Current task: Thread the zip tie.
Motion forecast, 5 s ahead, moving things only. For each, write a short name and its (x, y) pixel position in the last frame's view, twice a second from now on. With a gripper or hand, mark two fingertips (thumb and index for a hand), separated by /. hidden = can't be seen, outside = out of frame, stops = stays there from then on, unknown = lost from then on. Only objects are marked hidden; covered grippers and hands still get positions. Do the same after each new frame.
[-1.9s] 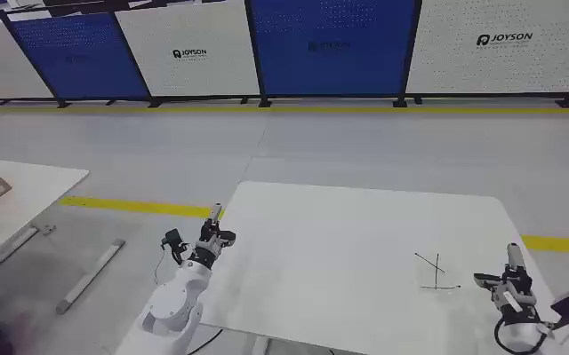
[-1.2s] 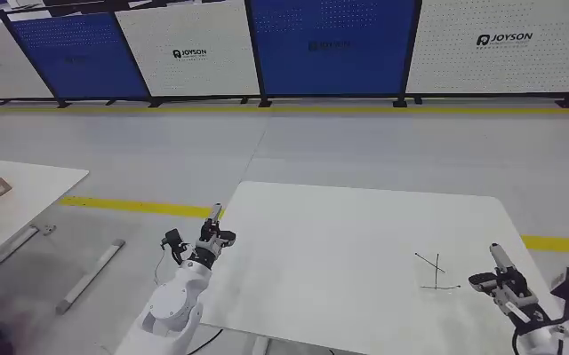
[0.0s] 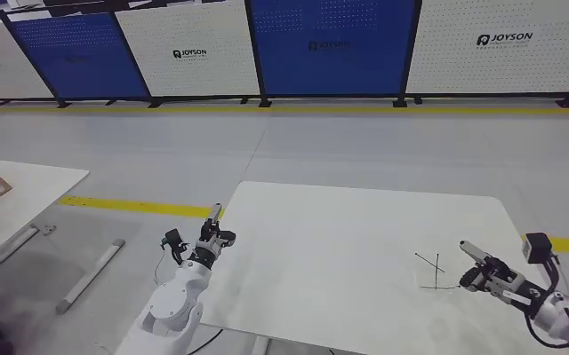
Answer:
robot's right gripper: (462, 243)/(462, 277) (457, 248)/(466, 275) (437, 260)/(459, 281) (437, 260)/(461, 278) (433, 269)/(472, 289) (436, 267)/(473, 289) (440, 272)/(478, 300) (439, 269)/(477, 298) (440, 268)/(477, 296) (445, 277)/(467, 294) (450, 282)/(462, 292)

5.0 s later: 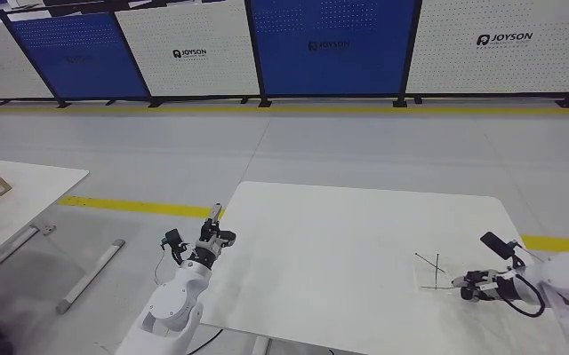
black zip tie: (441, 288) (441, 288) (444, 286) (444, 276) (441, 281) (421, 289) (417, 290) (412, 287) (399, 279) (383, 263) (375, 252)
human hand on the left: outside outside outside (551, 30)/(548, 37) (415, 36)/(412, 44) (308, 33)/(304, 40) (216, 36)/(214, 43) (132, 42)/(132, 49) (53, 51)/(54, 57) outside outside
human hand on the right: outside outside outside (558, 24)/(554, 21) (423, 29)/(419, 27) (319, 28)/(315, 27) outside outside outside outside outside
robot's right gripper: (450, 282)/(462, 292) (453, 283)/(462, 290) (458, 285)/(458, 285) (462, 277)/(462, 277) (459, 282)/(460, 283) (439, 286)/(440, 286) (434, 289)/(434, 289) (423, 278)/(423, 278) (406, 273)/(406, 273) (402, 260)/(402, 260) (391, 251)/(391, 251)

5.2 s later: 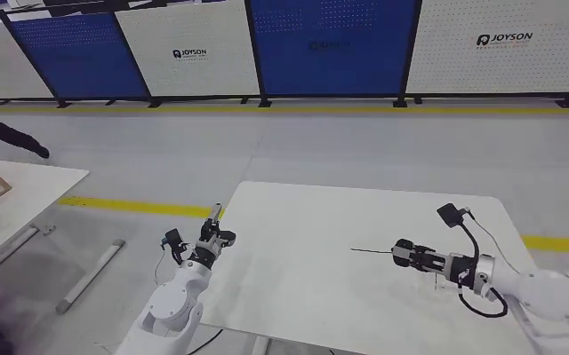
black zip tie: (374, 251) (365, 243) (361, 245) (355, 248) (356, 248) (359, 247) (354, 248) (350, 249) (345, 248) (342, 241) (342, 240)
robot's right gripper: (391, 251)/(391, 251) (379, 242)/(379, 242) (379, 242)/(379, 242) (369, 246)/(369, 245) (369, 246)/(369, 245) (372, 244)/(372, 244) (369, 246)/(369, 245) (358, 246)/(358, 246) (359, 244)/(360, 244) (353, 237)/(353, 237) (353, 238)/(353, 237)

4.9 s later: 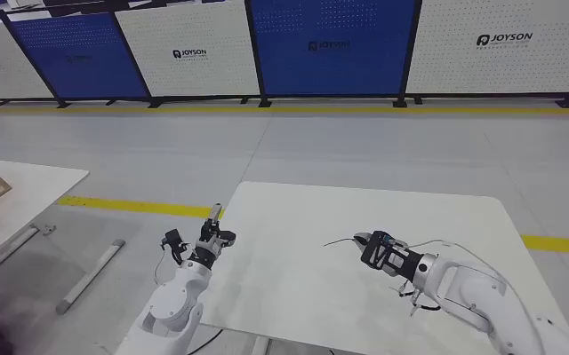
black zip tie: (342, 240) (342, 242) (341, 244) (341, 244) (336, 245) (334, 243) (331, 238) (327, 236) (322, 236) stops
robot's left gripper: (228, 232)/(217, 202) (228, 231)/(217, 202) (228, 232)/(217, 202) (228, 231)/(217, 202) (228, 231)/(217, 202) (228, 232)/(217, 202) (244, 241)/(234, 205) (259, 250)/(249, 212) (272, 256)/(257, 213) (282, 260)/(267, 216) (296, 257)/(282, 212)
robot's right gripper: (353, 238)/(353, 237) (351, 237)/(351, 236) (352, 244)/(352, 243) (350, 244)/(350, 243) (344, 244)/(344, 244) (341, 244)/(341, 244) (340, 238)/(340, 238) (335, 236)/(335, 235) (328, 239)/(328, 238) stops

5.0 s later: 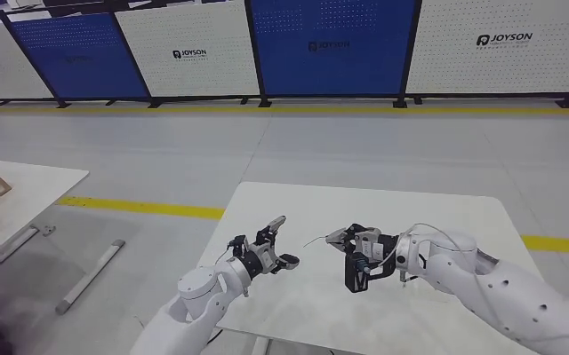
black zip tie: (319, 238) (319, 238) (319, 238) (319, 238) (319, 238) (318, 237) (313, 238) (306, 239) (305, 241) stops
robot's left gripper: (296, 257)/(282, 212) (307, 262)/(291, 215) (318, 260)/(300, 210) (320, 259)/(301, 212) (321, 247)/(310, 220) (318, 235)/(317, 234) (316, 235)/(316, 235) (306, 233)/(306, 232) (306, 234)/(306, 234) (304, 237)/(304, 237) (304, 238)/(304, 238)
robot's right gripper: (326, 236)/(326, 236) (326, 236)/(326, 236) (326, 236)/(326, 236) (326, 236)/(326, 236) (326, 236)/(326, 236) (326, 236)/(326, 236) (325, 242)/(326, 234) (347, 251)/(367, 196) (347, 251)/(369, 196) (339, 255)/(365, 213) (335, 259)/(360, 222)

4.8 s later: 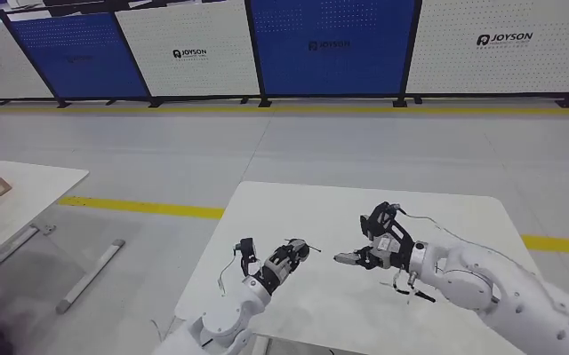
black zip tie: (303, 244) (303, 244) (303, 244) (303, 244) (303, 244) (307, 247) (315, 249) (322, 250) stops
robot's left gripper: (304, 238)/(304, 238) (304, 238)/(304, 238) (304, 238)/(304, 238) (304, 238)/(304, 238) (304, 238)/(304, 238) (304, 238)/(304, 238) (319, 244)/(319, 243) (327, 246)/(327, 246) (326, 243)/(326, 242) stops
robot's right gripper: (335, 259)/(360, 222) (330, 258)/(354, 228) (355, 239)/(361, 247) (357, 241)/(359, 253) (353, 248)/(353, 267) (348, 249)/(350, 269) (338, 256)/(342, 272) (339, 249)/(342, 265) (340, 247)/(340, 263) (339, 247)/(339, 262) (335, 255)/(335, 255)

